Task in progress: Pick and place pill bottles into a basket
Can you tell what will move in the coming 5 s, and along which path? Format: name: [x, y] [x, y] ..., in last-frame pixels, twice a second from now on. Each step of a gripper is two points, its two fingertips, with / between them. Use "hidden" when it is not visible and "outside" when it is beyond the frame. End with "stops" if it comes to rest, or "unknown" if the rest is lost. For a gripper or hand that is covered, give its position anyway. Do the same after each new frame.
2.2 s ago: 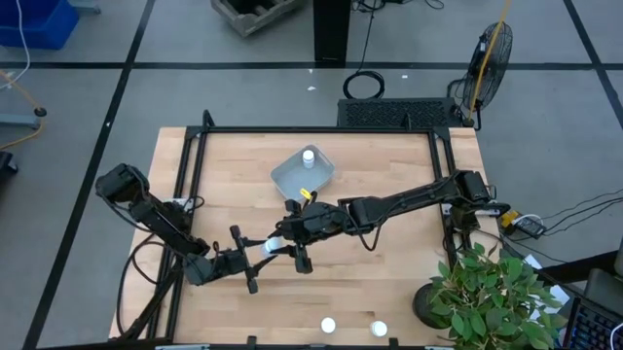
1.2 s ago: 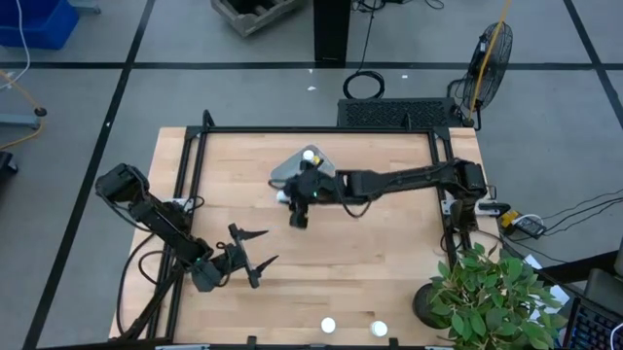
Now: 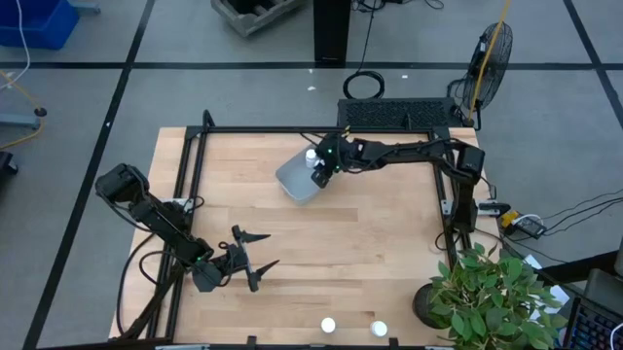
robot's right gripper: [314, 168]/[319, 161] [310, 171]/[316, 162] [303, 196]/[308, 183] [324, 298]/[320, 279] [329, 331]/[324, 311] [329, 330]/[324, 309] [331, 332]/[325, 313] [331, 332]/[325, 312] [330, 335]/[325, 317] [330, 335]/[325, 319] [324, 327]/[321, 315]

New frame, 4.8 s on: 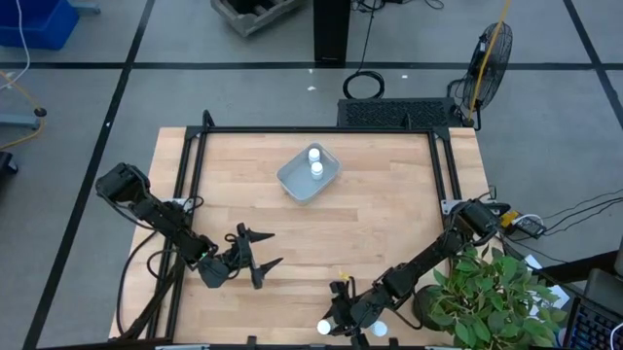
white pill bottle: [324, 327] [311, 320] [311, 318] [311, 317] [311, 316] [311, 316] [309, 312] [306, 292] [305, 241] [310, 191] [319, 172]
robot's right gripper: [327, 332]/[324, 321] [323, 321]/[321, 314] [320, 324]/[315, 307] [314, 329]/[308, 307] [311, 328]/[305, 307] [309, 327]/[304, 309] [305, 322]/[302, 311] [301, 299]/[298, 288] [294, 238]/[293, 227] [300, 185]/[303, 176] [313, 173]/[317, 165]

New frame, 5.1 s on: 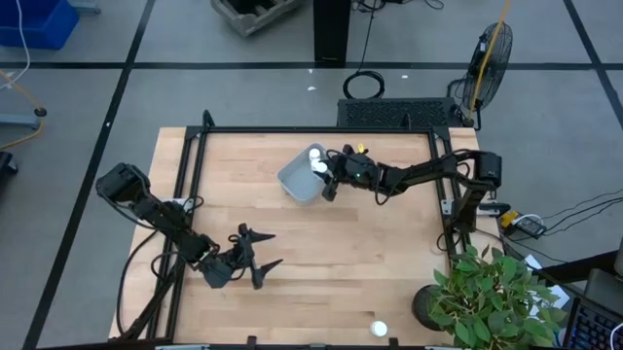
robot's right gripper: [314, 171]/[318, 163] [320, 170]/[324, 163] [320, 170]/[325, 162] [319, 170]/[324, 161] [314, 205]/[316, 194] [325, 226]/[325, 216] [335, 236]/[335, 233] [352, 261]/[352, 260] [368, 283]/[368, 281] [378, 300]/[383, 298] [378, 304]/[388, 304]

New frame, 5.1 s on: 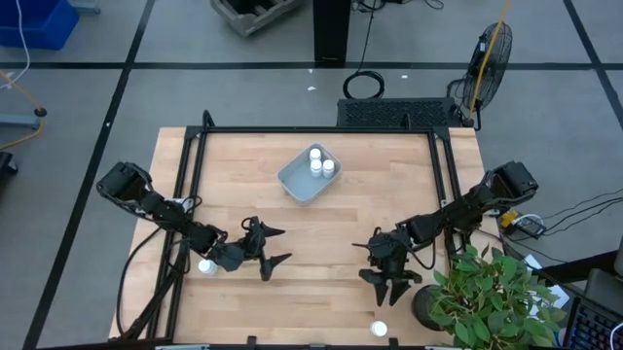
white pill bottle: [379, 329] [379, 329] [379, 329] [379, 329] [378, 329] [379, 330] [381, 331] [376, 330] [363, 319] [346, 300] [330, 282]
robot's right gripper: [378, 306]/[389, 306] [368, 310]/[384, 312] [377, 329]/[393, 328] [375, 327]/[392, 327] [373, 327]/[389, 327] [371, 335]/[387, 334] [375, 338]/[392, 336] [374, 341]/[384, 340] [359, 325]/[367, 325] [343, 306]/[348, 304] [331, 289]/[335, 287]

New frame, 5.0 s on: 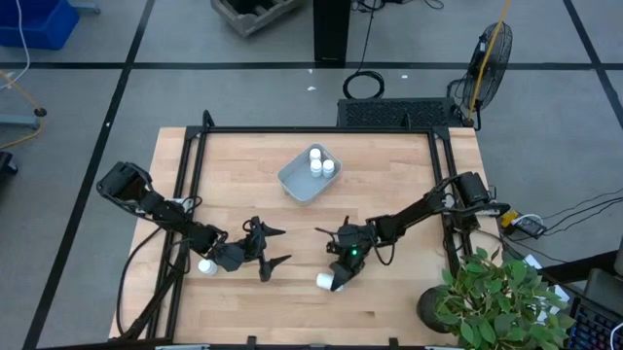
white pill bottle: [330, 282] [320, 271] [307, 263] [305, 264] [304, 263] [303, 261] [303, 261] [298, 269] [293, 279] [287, 268] [280, 233]
robot's left gripper: [286, 232]/[292, 255] [288, 245]/[288, 269] [291, 252]/[287, 277] [296, 246]/[293, 270] [298, 251]/[294, 269] [298, 253]/[295, 266] [298, 255]/[295, 266] [296, 262]/[292, 274] [291, 270]/[286, 281] [288, 263]/[282, 275] [272, 218]/[272, 230]
robot's right gripper: [331, 289]/[335, 287] [324, 273]/[327, 272] [309, 271]/[311, 270] [307, 272]/[309, 271] [305, 268]/[307, 267] [304, 266]/[306, 265] [303, 266]/[304, 262] [305, 271]/[302, 264] [307, 275]/[302, 267] [303, 274]/[297, 262] [295, 261]/[292, 247]

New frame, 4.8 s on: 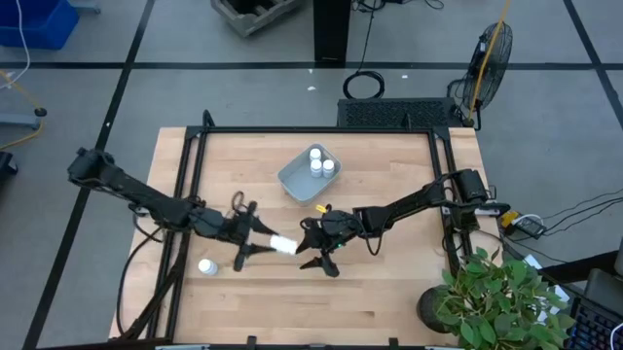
white pill bottle: [283, 245] [274, 215] [275, 215] [274, 216] [275, 218] [276, 220] [275, 221] [278, 216] [296, 192] [313, 174] [315, 174]
robot's left gripper: [279, 236]/[276, 248] [268, 208]/[270, 221] [268, 209]/[271, 221] [269, 213]/[271, 225] [267, 214]/[270, 227] [269, 213]/[272, 226] [269, 214]/[272, 227] [266, 211]/[272, 235] [264, 216]/[268, 237] stops
robot's right gripper: [300, 268]/[295, 254] [285, 243]/[283, 228] [294, 227]/[292, 211] [292, 228]/[289, 207] [291, 227]/[287, 206] [286, 230]/[282, 210] [285, 226]/[283, 216] [284, 222]/[283, 213] [304, 191]/[307, 183] [314, 178]/[318, 171] [316, 182]/[320, 176]

